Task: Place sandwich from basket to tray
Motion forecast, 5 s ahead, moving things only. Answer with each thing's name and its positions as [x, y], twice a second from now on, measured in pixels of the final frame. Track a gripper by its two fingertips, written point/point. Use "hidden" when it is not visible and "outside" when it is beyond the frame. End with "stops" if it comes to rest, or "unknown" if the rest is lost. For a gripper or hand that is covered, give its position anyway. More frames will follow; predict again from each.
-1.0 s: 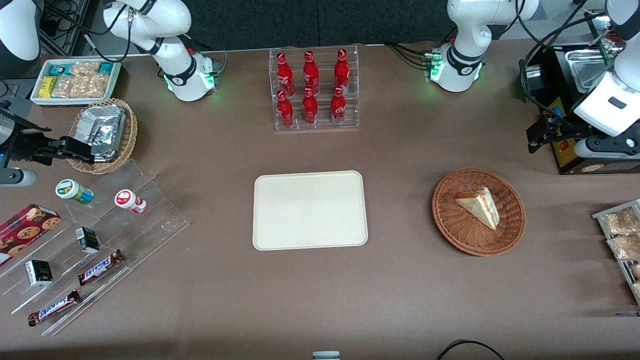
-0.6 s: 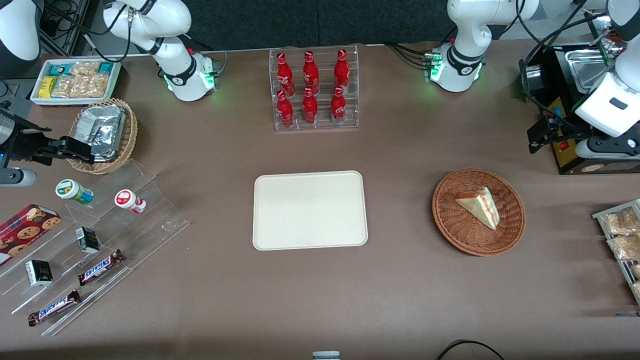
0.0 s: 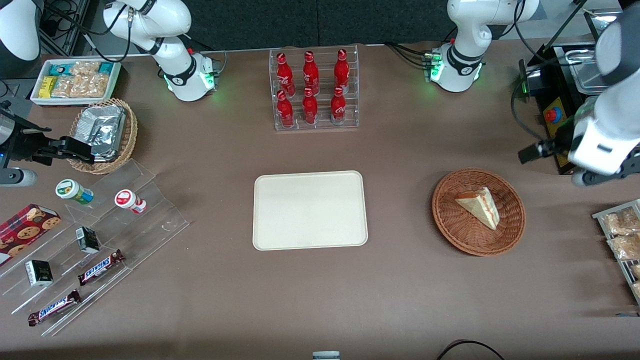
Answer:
triangular sandwich: [480, 207] [480, 207] [480, 207] [480, 207] [480, 207] [480, 207] [473, 211] [441, 215] [381, 211] [334, 207] [319, 207]
gripper: [522, 161]/[558, 148] [499, 202]/[523, 181] [486, 205]/[506, 185] [481, 204]/[499, 184] [476, 209]/[492, 189] [472, 211]/[485, 194] [473, 214]/[479, 207] [441, 212]/[446, 208] [367, 197]/[372, 195] [326, 191]/[331, 190] [313, 196]/[318, 196]

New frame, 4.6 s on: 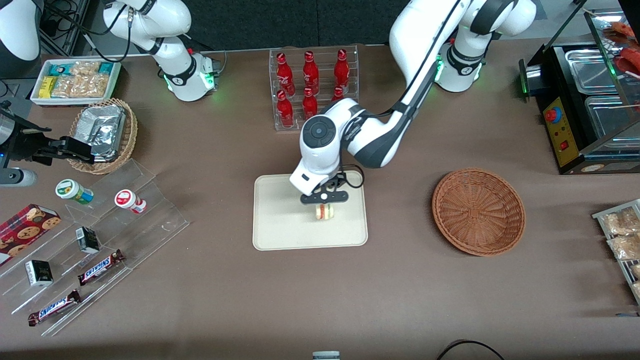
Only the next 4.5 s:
gripper: [321, 190]/[327, 190] [312, 199]/[317, 198] [307, 204]/[320, 204] [302, 208]/[330, 205] [354, 206]/[385, 205] [418, 197]/[449, 198] [469, 192]/[500, 195] [503, 156]/[539, 159] [519, 151]/[559, 150] [524, 144]/[564, 143]

